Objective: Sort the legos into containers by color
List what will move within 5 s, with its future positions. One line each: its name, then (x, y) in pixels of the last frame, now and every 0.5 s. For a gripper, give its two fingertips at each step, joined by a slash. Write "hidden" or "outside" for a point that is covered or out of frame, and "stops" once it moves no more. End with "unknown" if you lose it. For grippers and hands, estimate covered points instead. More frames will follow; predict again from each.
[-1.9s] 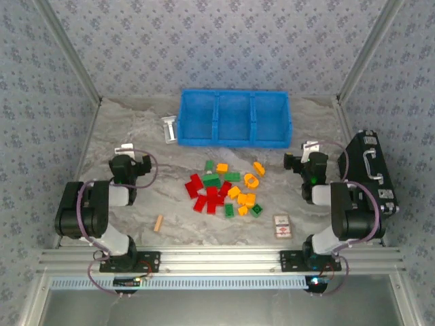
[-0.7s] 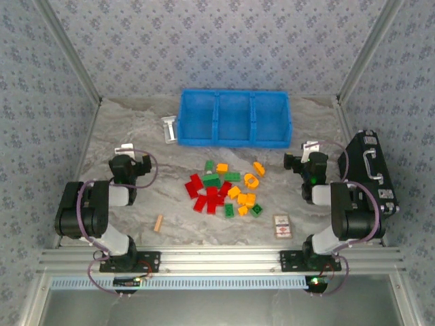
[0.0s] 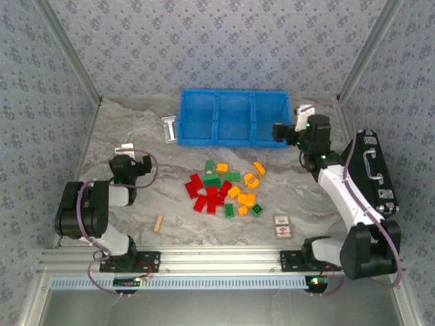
yellow curved brick: (259, 168) (259, 168) hidden hidden hidden hidden hidden hidden (271, 134) (271, 134) hidden
robot's left gripper: (120, 159)/(144, 156) (117, 138)/(141, 133) (149, 137)/(177, 143) (140, 153)/(168, 160) (142, 157)/(169, 166) (145, 160)/(171, 170) (147, 162)/(173, 171) (147, 161)/(173, 171) (150, 162)/(176, 172) (153, 164)/(177, 174) (162, 166)/(184, 180)
robot's right gripper: (278, 125)/(303, 123) (255, 161)/(274, 158) (253, 170)/(269, 168) (255, 168)/(263, 167) (259, 158)/(264, 157) (268, 122)/(273, 122) (266, 118)/(276, 118) (247, 148)/(266, 144) (247, 180)/(265, 175) (247, 183)/(258, 180) (251, 167)/(259, 165)

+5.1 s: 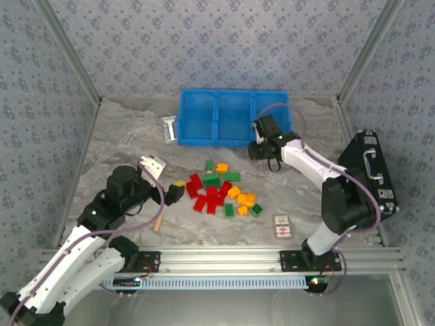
yellow square brick: (222, 168) (222, 168) (222, 168) (222, 168) (222, 168) (222, 168) (232, 163) (244, 157) hidden (265, 122) hidden
robot's right gripper: (254, 153)/(262, 152) (264, 128)/(273, 128) (258, 131)/(275, 130) (229, 151)/(243, 144) (216, 165)/(229, 155) (216, 170)/(228, 161) (219, 169)/(226, 164) (229, 165)/(233, 162) (263, 122)/(269, 121) (260, 117)/(267, 117) (253, 118)/(269, 116)

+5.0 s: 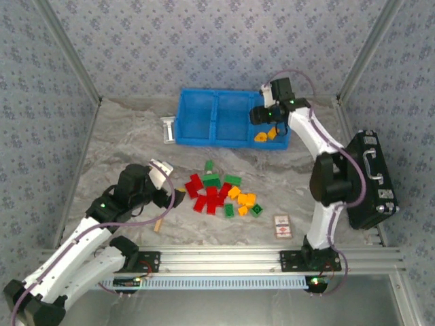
small yellow brick: (234, 192) hidden hidden hidden hidden hidden hidden hidden (273, 139) stops
green rectangular brick: (229, 211) (234, 220) (238, 229) (243, 244) (243, 246) (243, 246) (243, 246) (243, 246) (243, 246) hidden hidden
robot's right gripper: (254, 118)/(269, 115) (235, 177)/(249, 170) (228, 202)/(241, 192) (229, 200)/(239, 191) (233, 190)/(240, 185) (260, 128)/(269, 126) (264, 123)/(278, 122) (252, 158)/(272, 152) (253, 224)/(271, 214) (244, 247)/(262, 237) (233, 247)/(250, 240)

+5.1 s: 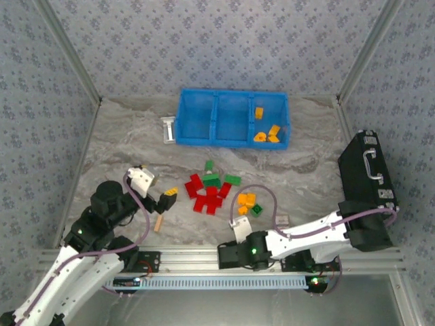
green rectangular brick: hidden hidden (260, 258) (260, 258) (260, 258) hidden hidden hidden hidden (226, 120) (226, 120)
robot's left gripper: (155, 170)/(176, 188) (155, 171)/(176, 188) (156, 172)/(178, 188) (158, 172)/(179, 188) (160, 172)/(181, 189) (160, 172)/(181, 189) (158, 171)/(179, 188) (160, 172)/(181, 188) stops
robot's right gripper: (235, 245)/(252, 239) (240, 245)/(254, 239) (240, 245)/(258, 238) (260, 249)/(279, 248) (250, 256)/(270, 256) (252, 257)/(264, 257) (258, 250)/(264, 249) (247, 164)/(253, 164) (230, 119)/(239, 118) (225, 131)/(242, 126) (254, 205)/(271, 198)

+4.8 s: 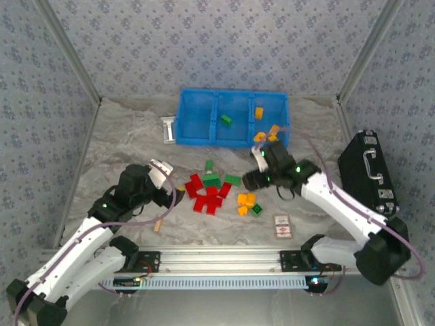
green square brick: (256, 210) hidden hidden hidden hidden hidden (227, 133) stops
robot's left gripper: (161, 173)/(182, 188) (162, 172)/(182, 188) (162, 171)/(182, 187) (161, 171)/(181, 187) (162, 172)/(182, 188) (161, 172)/(181, 189) (161, 173)/(182, 190) (165, 176)/(184, 192) (168, 177)/(186, 194) (163, 167)/(183, 184) (161, 156)/(181, 174)
robot's right gripper: (247, 180)/(263, 173) (251, 208)/(269, 202) (251, 213)/(264, 209) (252, 208)/(259, 206) (239, 158)/(246, 156) (225, 130)/(232, 128) (221, 137)/(237, 133) (231, 170)/(246, 162) (231, 188)/(244, 178) (230, 182)/(242, 172) (231, 184)/(243, 173)

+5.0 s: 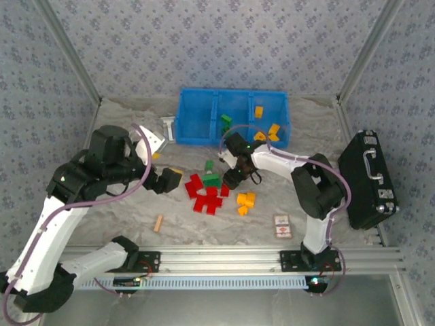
robot's left gripper: (161, 156)/(181, 174) (162, 155)/(182, 173) (161, 154)/(181, 173) (160, 151)/(181, 169) (164, 159)/(188, 168) (187, 173)/(207, 178) (202, 163)/(217, 167) (204, 165)/(215, 167) (208, 163)/(214, 165) (217, 137)/(223, 139) (231, 112)/(237, 114)
robot's right gripper: (231, 184)/(243, 173) (232, 183)/(242, 174) (233, 172)/(239, 167) (223, 126)/(229, 123) (223, 129)/(237, 122) (227, 121)/(244, 113) (243, 189)/(258, 182) (248, 203)/(263, 198) (247, 199)/(262, 194) (247, 196)/(262, 190) (239, 197)/(254, 191)

